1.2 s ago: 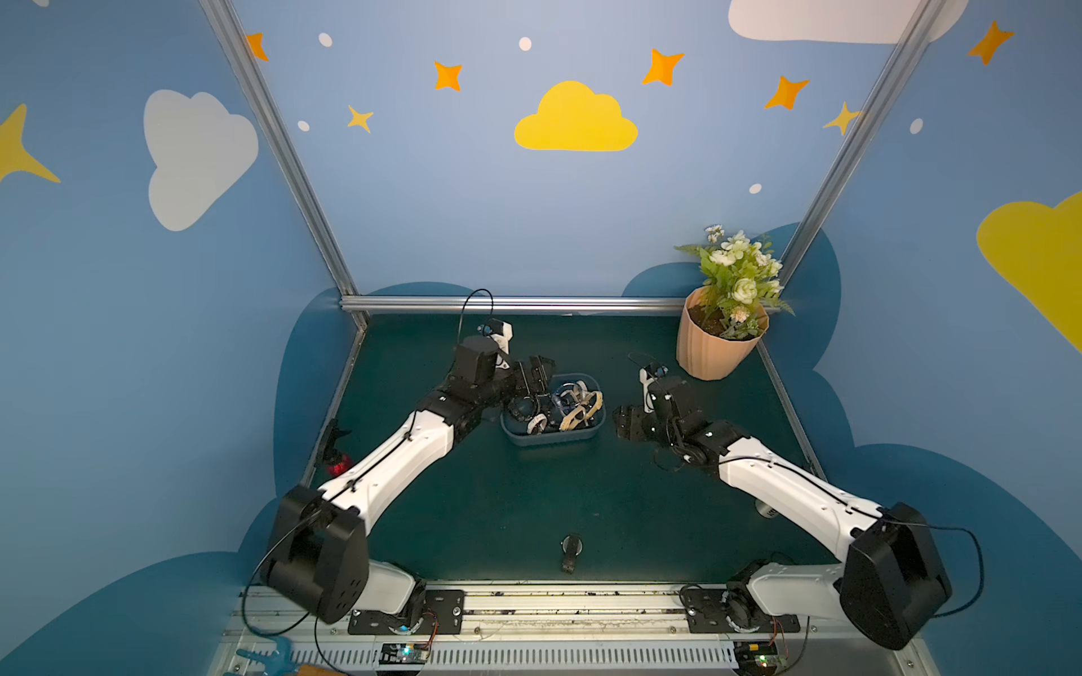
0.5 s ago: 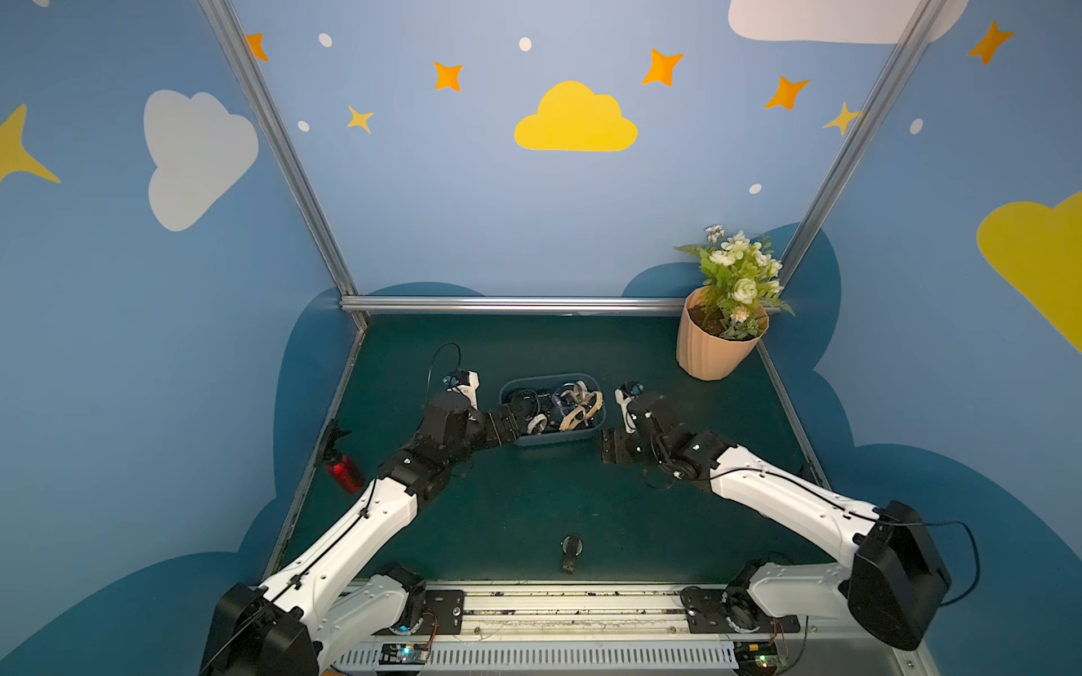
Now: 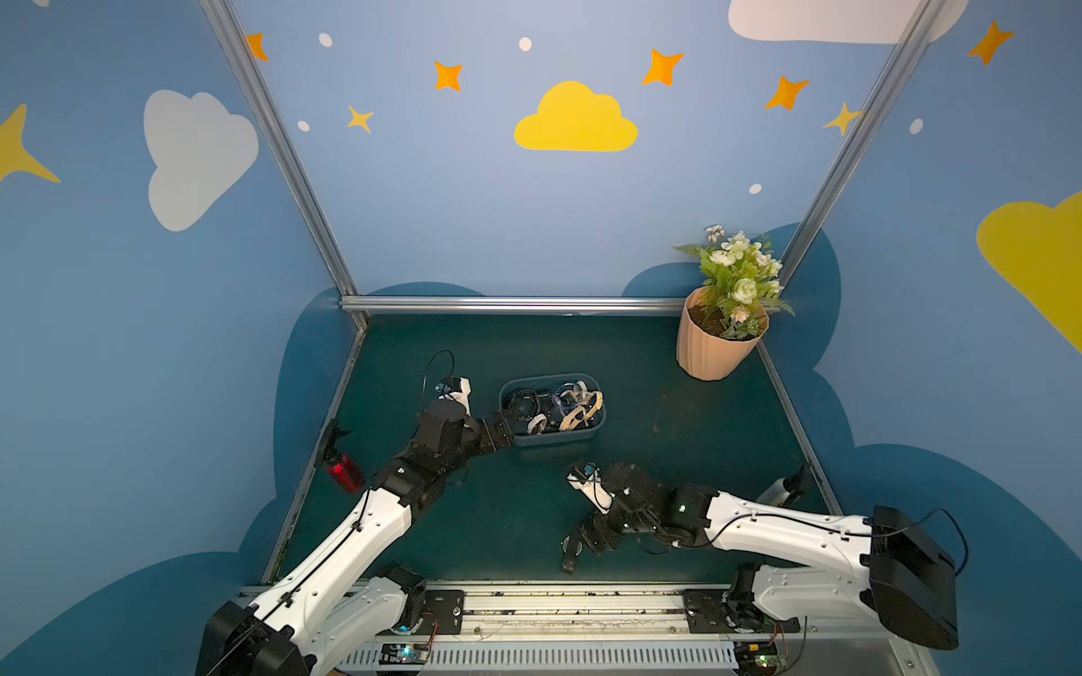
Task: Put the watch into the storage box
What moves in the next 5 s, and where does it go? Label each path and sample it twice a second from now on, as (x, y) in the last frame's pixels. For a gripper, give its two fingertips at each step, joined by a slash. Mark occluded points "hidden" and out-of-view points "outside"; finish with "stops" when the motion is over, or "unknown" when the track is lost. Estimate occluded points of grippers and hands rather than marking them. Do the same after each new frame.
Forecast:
black wristwatch: (570, 551) (570, 551) (571, 541) (578, 519) (574, 529) (576, 528) (575, 525) (570, 522) (566, 518) (570, 501) (579, 466)
right gripper: (575, 536)/(588, 554) (568, 566)/(590, 585) (565, 544)/(587, 563) (568, 515)/(587, 534) (564, 525)/(582, 545) (566, 523)/(586, 545) (565, 520)/(585, 541) (559, 515)/(578, 537) (555, 511)/(573, 533) (560, 494)/(576, 517) (571, 458)/(582, 481)

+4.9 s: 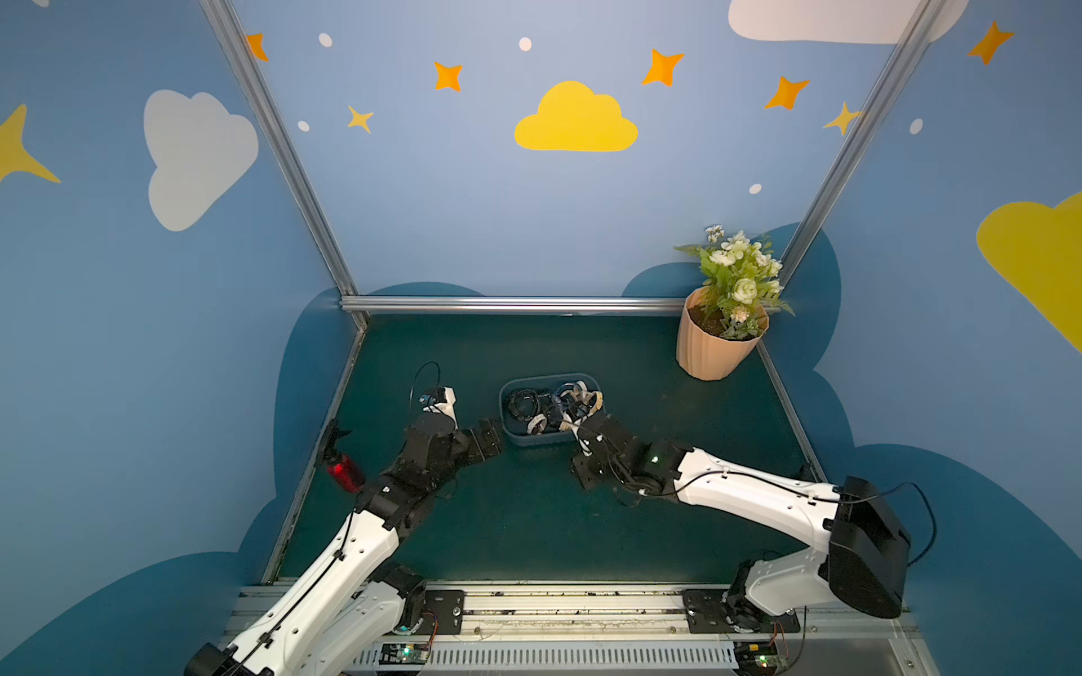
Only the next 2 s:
black wristwatch: (582, 473) (569, 439) (563, 421) stops
left gripper: (492, 426)/(500, 451) (492, 425)/(502, 450) (492, 424)/(502, 450) (497, 421)/(504, 445) (467, 422)/(475, 444)
right gripper: (573, 465)/(585, 488) (560, 431)/(569, 453) (555, 414)/(561, 435) (584, 383)/(590, 408) (669, 429)/(667, 451)

